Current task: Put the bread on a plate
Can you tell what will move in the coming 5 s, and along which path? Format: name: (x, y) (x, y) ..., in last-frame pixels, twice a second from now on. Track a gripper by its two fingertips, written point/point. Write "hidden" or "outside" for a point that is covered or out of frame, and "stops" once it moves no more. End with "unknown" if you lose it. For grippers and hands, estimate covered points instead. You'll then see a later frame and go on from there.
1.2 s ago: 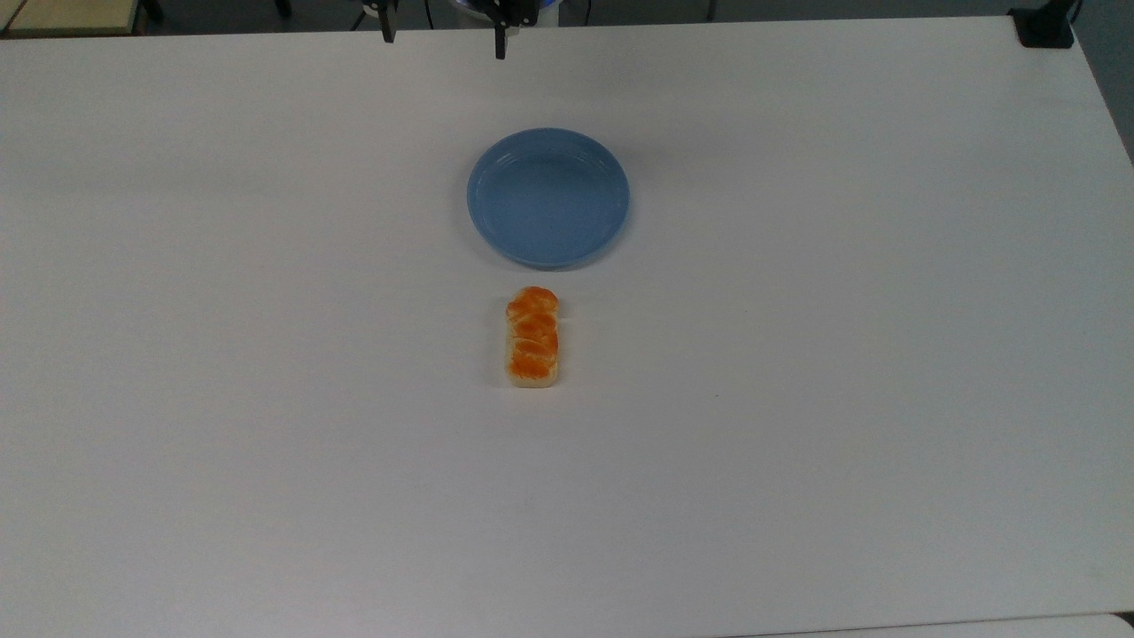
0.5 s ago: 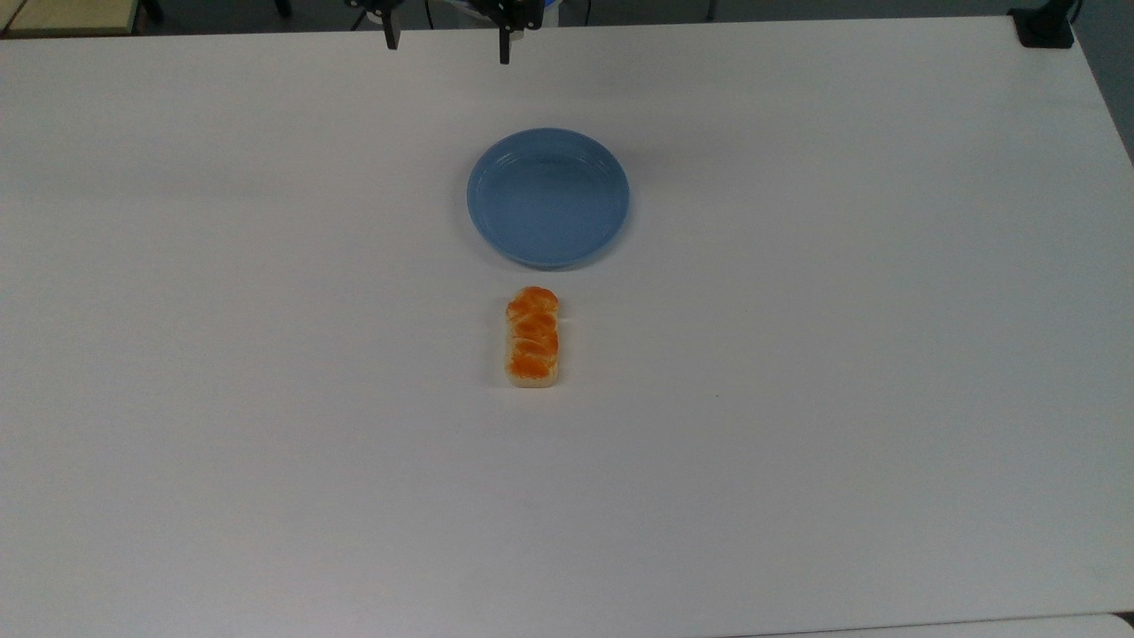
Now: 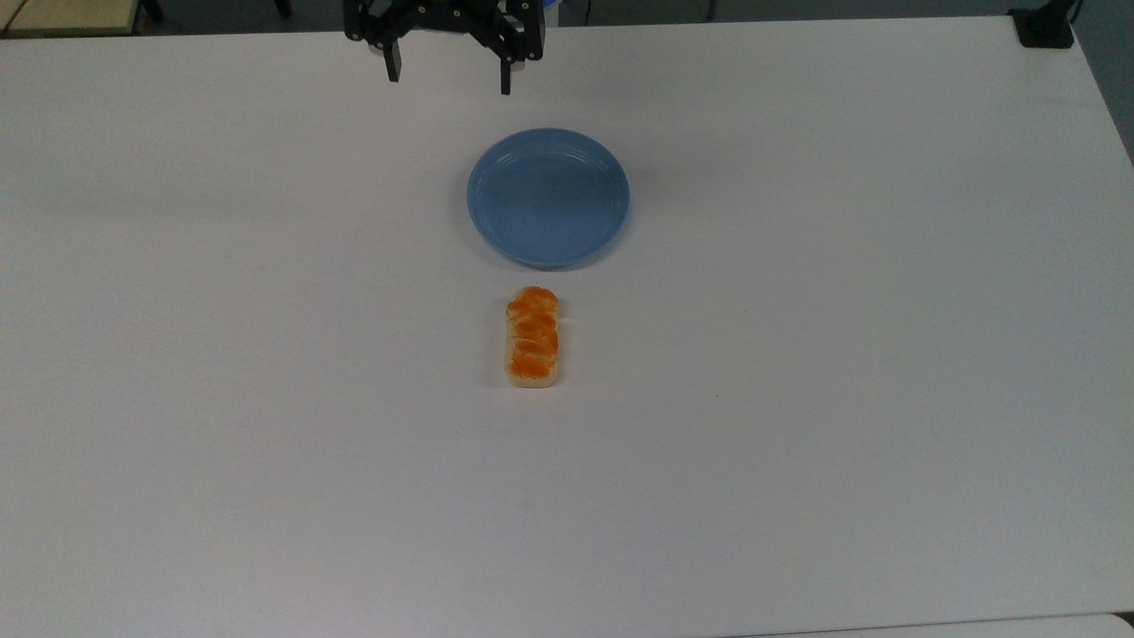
golden bread loaf: (533, 337) (533, 337) (533, 337) (533, 337) (534, 337) (534, 322) (525, 230) (553, 188) (551, 195) stops
gripper: (404, 82)/(501, 92) (408, 136)/(502, 145) (452, 246)/(538, 251) (478, 314)/(553, 317) (510, 339)/(568, 342) (519, 336)/(555, 338) (509, 235)/(545, 237) (536, 195)/(570, 194) (530, 200)/(578, 201) (509, 179)/(583, 182) (491, 119)/(578, 125)

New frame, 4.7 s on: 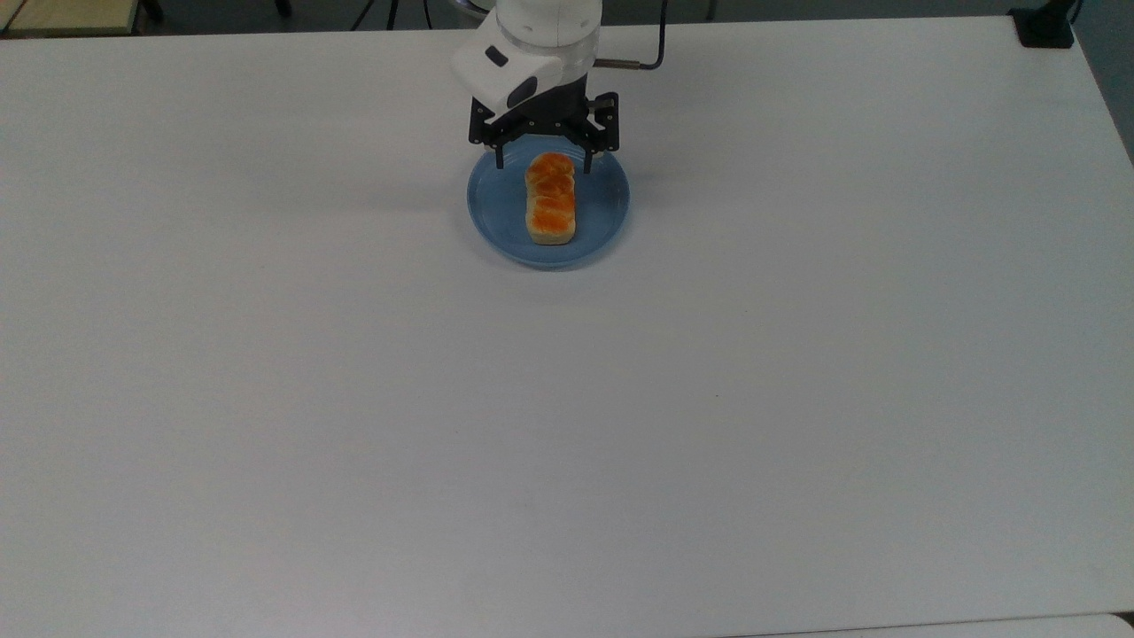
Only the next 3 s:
gripper: (507, 164)/(584, 167) (464, 92)/(555, 100) (430, 46)/(527, 55) stops

